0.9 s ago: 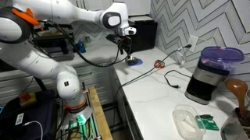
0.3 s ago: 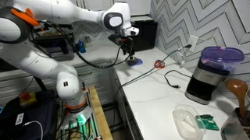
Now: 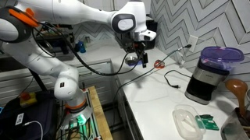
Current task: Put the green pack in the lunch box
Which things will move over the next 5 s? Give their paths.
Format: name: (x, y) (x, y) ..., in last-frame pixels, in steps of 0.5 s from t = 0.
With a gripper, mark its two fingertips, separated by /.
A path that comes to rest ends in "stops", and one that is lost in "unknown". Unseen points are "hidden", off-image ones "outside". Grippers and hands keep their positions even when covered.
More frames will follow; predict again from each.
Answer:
green pack: (207, 122) (207, 122) (207, 122) (207, 122) (207, 122) (207, 122) (207, 122) (207, 122) (208, 121) (211, 119) (214, 116)
gripper: (144, 67)/(139, 61) (168, 79)/(163, 71) (174, 80)/(169, 72) (193, 105)/(189, 93) (202, 112)/(199, 101) (209, 122)/(200, 109) (207, 122)/(201, 109) (210, 122)/(206, 111) (208, 119)/(207, 117) (210, 118)/(210, 118) (218, 110)/(218, 110)

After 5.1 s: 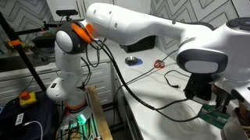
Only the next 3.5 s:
green pack: (214, 116) (206, 116) (199, 116) (199, 112) (197, 113) (196, 114) (194, 118) (190, 122)
gripper: (219, 110)/(219, 110) (209, 112)/(209, 112) (204, 109)/(204, 109) (204, 105)/(204, 105) (200, 108)/(200, 108) (200, 108)/(200, 108) (197, 112)/(198, 112) (194, 115)/(204, 109)

